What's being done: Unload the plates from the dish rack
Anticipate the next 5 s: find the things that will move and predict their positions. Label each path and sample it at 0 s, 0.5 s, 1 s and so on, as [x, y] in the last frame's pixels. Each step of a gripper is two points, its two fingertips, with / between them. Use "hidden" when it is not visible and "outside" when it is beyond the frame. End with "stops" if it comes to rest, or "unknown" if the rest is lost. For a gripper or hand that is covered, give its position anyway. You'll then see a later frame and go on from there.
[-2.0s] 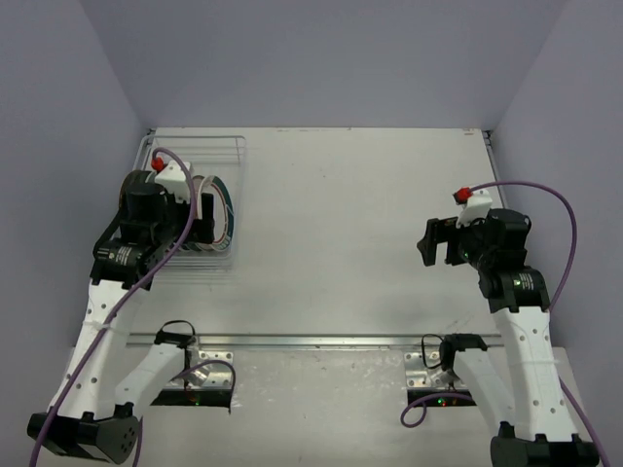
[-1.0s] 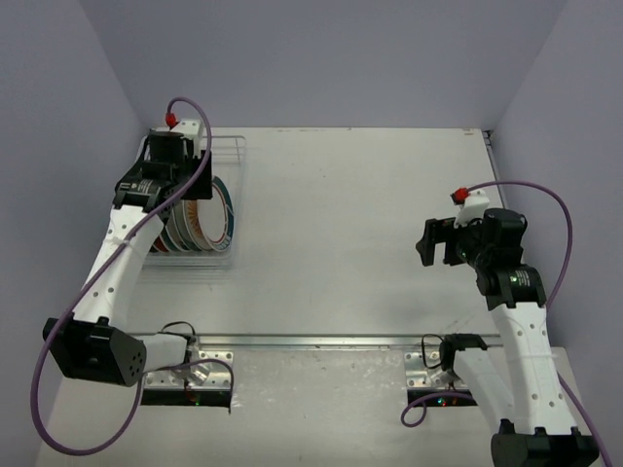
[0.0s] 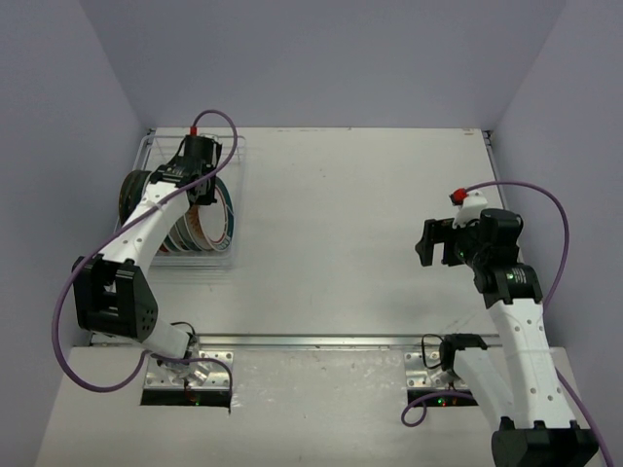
white plate with green and red rim: [215, 213] [224, 200] [249, 169] [295, 206] [304, 219] [309, 220] [387, 179] [419, 168] stops
robot's left gripper: [200, 198]/[201, 198] [192, 182]/[192, 182] [213, 144]/[213, 144] [274, 187]/[274, 187] [283, 198]/[283, 198] [268, 185]/[291, 199] [214, 161]/[249, 162] [207, 160]/[243, 161] [202, 163]/[238, 163] [184, 164]/[216, 166] [180, 182]/[201, 184]
robot's right gripper: [417, 245]/[451, 240] [418, 241]/[452, 236] [408, 222]/[439, 213] [360, 219]/[374, 210] [337, 233]/[346, 227] [338, 232]/[338, 232] [417, 200]/[417, 200] [425, 187]/[425, 187] [421, 177]/[426, 200] [429, 182]/[443, 205] [412, 202]/[440, 207]

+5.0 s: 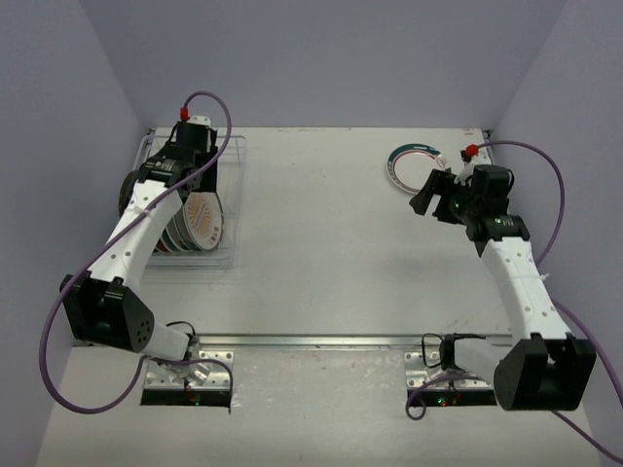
white plate with orange sunburst: [203, 214] [203, 214] [201, 204] [231, 152] [283, 208] [294, 210] [335, 183] [412, 150] [421, 156] [418, 167] [418, 166]
robot's left gripper: [180, 180]/[201, 183] [183, 196]/[200, 199] [186, 191]/[186, 191] [198, 138]/[198, 138] [264, 189]/[264, 189] [266, 196]/[266, 196] [239, 174]/[270, 191] [225, 167]/[260, 180] [223, 170]/[258, 182] [220, 169]/[256, 181] [170, 163]/[211, 166]
robot's right gripper: [413, 200]/[440, 207] [413, 211]/[442, 210] [404, 218]/[430, 214] [376, 224]/[396, 216] [330, 229]/[345, 221] [322, 230]/[322, 230] [364, 199]/[364, 199] [423, 174]/[423, 174] [428, 178]/[428, 178] [423, 171]/[425, 189] [421, 161]/[424, 184]

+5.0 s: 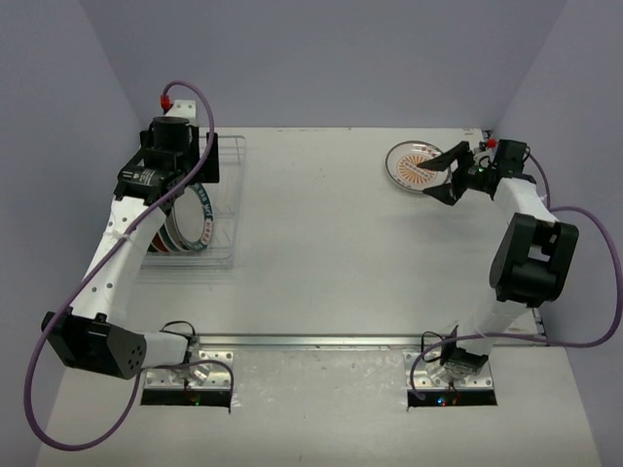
white plate with lettered green rim: [192, 214] [192, 214] [192, 213] [198, 200] [221, 160] [275, 211] [289, 232] [286, 232] [285, 235] [281, 244] [288, 243]
robot's left gripper: [167, 165]/[208, 168] [168, 189]/[193, 190] [174, 195]/[192, 196] [176, 197]/[177, 197] [182, 140]/[182, 140] [261, 194]/[261, 194] [267, 209]/[267, 209] [263, 203]/[263, 203] [264, 209]/[264, 209] [264, 218]/[264, 218] [250, 196]/[270, 219]
robot's right gripper: [419, 166]/[423, 189] [398, 182]/[413, 190] [396, 194]/[412, 200] [392, 199]/[407, 204] [368, 210]/[384, 207] [330, 232]/[342, 224] [317, 246]/[324, 239] [338, 246]/[344, 239] [328, 253]/[332, 246] [315, 262]/[317, 259] [322, 258]/[323, 258]

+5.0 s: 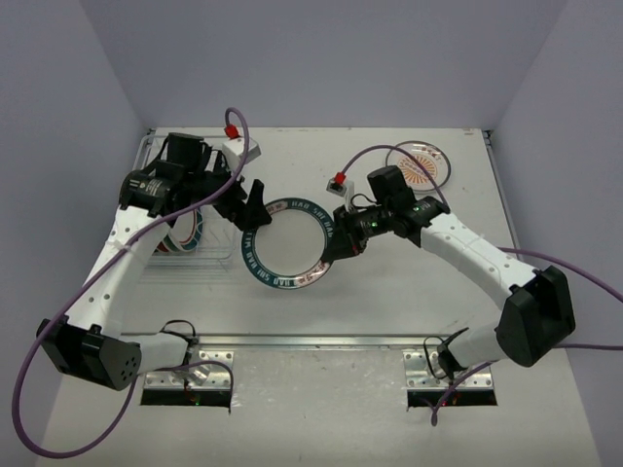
white plate with lettered green rim: [288, 243] [370, 173] [420, 153] [417, 164] stops
robot's left gripper: [249, 196]/[270, 219] [210, 170]/[242, 182] [211, 176]/[243, 188] [204, 178]/[238, 188] [179, 175]/[218, 177] [160, 186]/[173, 185] [154, 191]/[171, 191] [154, 198]/[171, 198] [162, 177]/[184, 181] [174, 187]/[196, 193] [161, 189]/[183, 195]
robot's right gripper: [323, 258]/[323, 258] [394, 199]/[395, 199] [424, 175]/[424, 175] [418, 168]/[421, 186] [398, 168]/[402, 194] [377, 193]/[398, 195] [382, 202]/[406, 200] stops

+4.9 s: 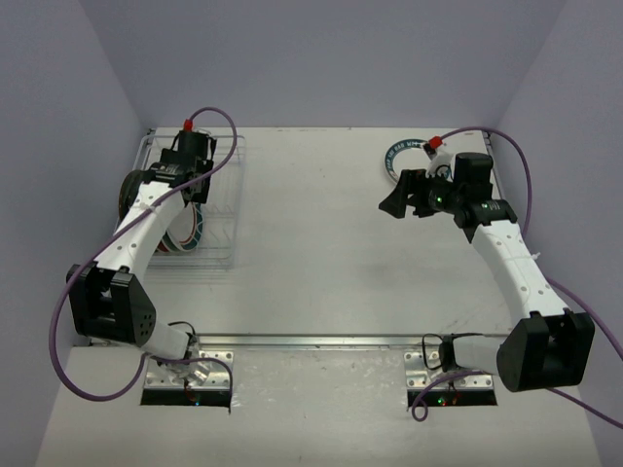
white plate with green and red rim: [181, 214] [181, 214] [181, 212] [206, 132] [273, 207] [290, 237] [316, 209] [402, 154] [416, 158] stops
robot's left gripper: [165, 189]/[187, 195] [162, 198]/[180, 203] [172, 201]/[173, 201] [183, 131]/[184, 131] [264, 211]/[264, 211] [272, 223]/[272, 223] [256, 198]/[278, 221] [213, 161]/[249, 173] [192, 168]/[232, 176] [178, 170]/[218, 176] [159, 184]/[197, 186]
robot's right gripper: [381, 205]/[405, 201] [381, 206]/[405, 202] [380, 209]/[403, 206] [374, 210]/[393, 205] [341, 233]/[352, 221] [320, 257]/[322, 252] [333, 241]/[334, 241] [408, 182]/[409, 183] [423, 182]/[423, 182] [418, 167]/[422, 187] [384, 194]/[396, 208]

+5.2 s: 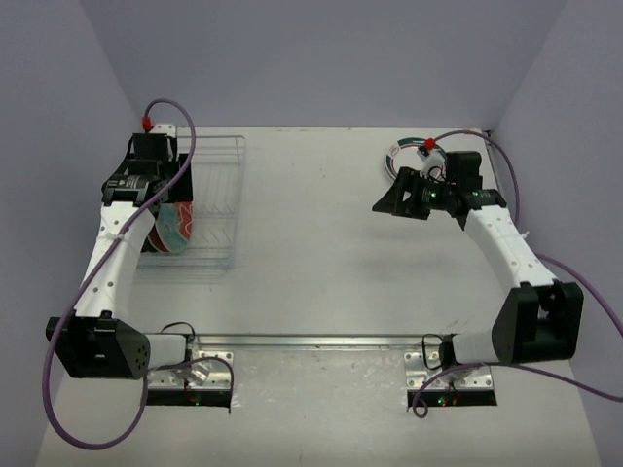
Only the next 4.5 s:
red plate with teal flower: [172, 213] [172, 213] [172, 213] [172, 212] [166, 188] [218, 196] [271, 225] [277, 240] [309, 233] [384, 211]
robot's left gripper: [154, 191]/[180, 192] [148, 194]/[172, 196] [156, 200]/[174, 202] [163, 201]/[163, 201] [146, 175]/[147, 175] [189, 157]/[190, 157] [250, 214]/[251, 214] [254, 223]/[255, 223] [240, 202]/[263, 220] [227, 187]/[256, 201]
robot's right gripper: [375, 207]/[392, 212] [376, 217]/[394, 215] [376, 218]/[394, 216] [376, 218]/[393, 216] [373, 217]/[390, 214] [367, 211]/[383, 206] [326, 230]/[336, 218] [309, 239]/[312, 234] [352, 233]/[352, 233] [416, 226]/[416, 226]

